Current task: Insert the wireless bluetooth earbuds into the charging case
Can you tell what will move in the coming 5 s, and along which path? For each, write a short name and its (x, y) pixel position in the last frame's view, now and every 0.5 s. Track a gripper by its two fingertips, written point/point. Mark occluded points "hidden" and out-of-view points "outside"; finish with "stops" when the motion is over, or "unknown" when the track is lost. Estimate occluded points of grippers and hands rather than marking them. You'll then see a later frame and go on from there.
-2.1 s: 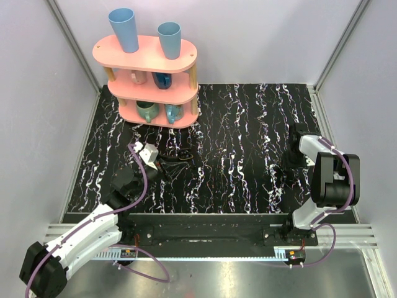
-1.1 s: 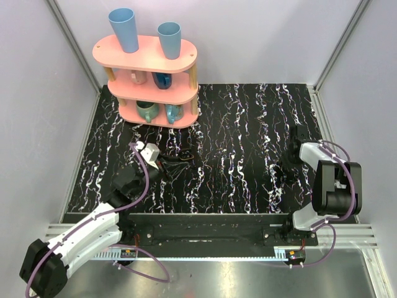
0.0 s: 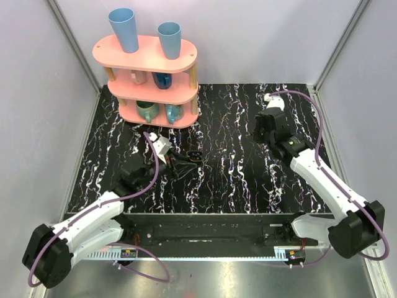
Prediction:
right gripper: (255, 139)/(258, 141) (228, 147)/(231, 149) (202, 154)/(204, 157) (195, 156)/(197, 159) (193, 157)/(195, 160) (195, 157)/(197, 159) (197, 157)/(199, 159) (196, 156)/(198, 159) stops

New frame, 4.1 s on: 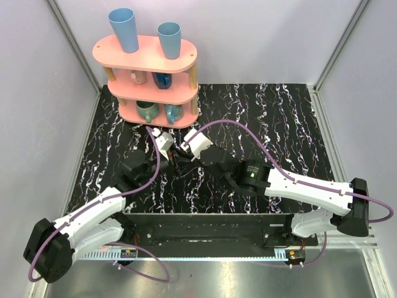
right gripper: (195, 156)/(197, 159) (194, 157)/(196, 160) (193, 158)/(195, 160) (193, 158)/(195, 161) (194, 157)/(196, 160) (198, 154)/(200, 156) (205, 154)/(207, 156) (199, 156)/(201, 159) (194, 158)/(196, 161) (190, 159)/(191, 162) (186, 159)/(188, 162)

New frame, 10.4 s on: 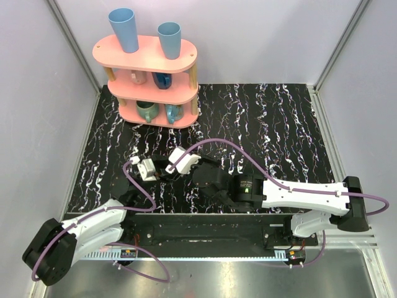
right gripper: (185, 157)/(187, 160) (183, 157)/(185, 160) (184, 156)/(186, 159) (186, 156)/(188, 158) (192, 154)/(194, 156) (197, 151)/(199, 154) (209, 143)/(210, 146) (203, 148)/(205, 151) (200, 149)/(202, 152) (202, 146)/(203, 149) (197, 152)/(198, 155)

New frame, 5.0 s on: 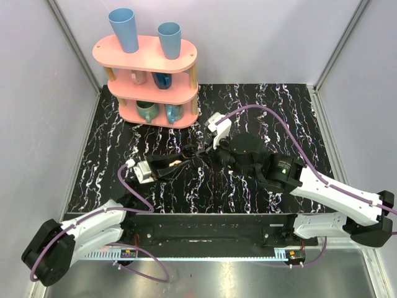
black earbud charging case: (189, 151) (189, 151) (189, 152) (189, 152) (188, 152) (182, 155) (175, 156) stops
left gripper: (186, 154)/(190, 160) (186, 154)/(190, 160) (186, 154)/(190, 160) (186, 155)/(190, 161) (185, 155)/(190, 161) (178, 157)/(184, 163) (171, 158)/(178, 164) stops
right gripper: (197, 152)/(198, 155) (195, 154)/(197, 157) (198, 152)/(200, 155) (202, 150)/(204, 153) (203, 149)/(205, 152) (224, 137)/(227, 143) (204, 149)/(208, 155) (199, 157)/(203, 163) (195, 160)/(200, 164) (194, 163)/(199, 166) (193, 164)/(198, 166)

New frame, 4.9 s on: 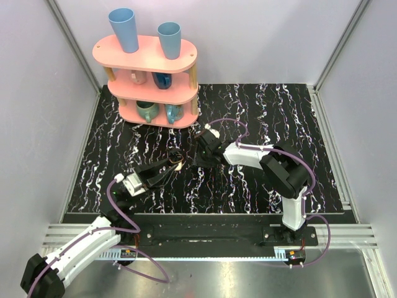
black earbud charging case: (176, 156) (176, 156) (176, 156) (177, 156) (177, 157) (179, 157) (181, 157) (184, 160) (188, 162) (192, 164) (194, 166)
left gripper: (172, 158)/(179, 165) (172, 158)/(179, 165) (172, 158)/(179, 165) (173, 158)/(179, 165) (174, 158)/(180, 165) (176, 158)/(182, 165) (178, 158)/(183, 165) (181, 161)/(186, 168) (185, 162)/(189, 169) (189, 163)/(193, 169) (191, 165)/(195, 171)
right gripper: (194, 163)/(198, 166) (192, 165)/(197, 167) (193, 164)/(197, 166) (194, 163)/(198, 165) (201, 158)/(204, 160) (210, 153)/(213, 155) (213, 151)/(215, 153) (210, 150)/(212, 152) (205, 159)/(207, 160) (204, 164)/(207, 165) (205, 164)/(208, 165)

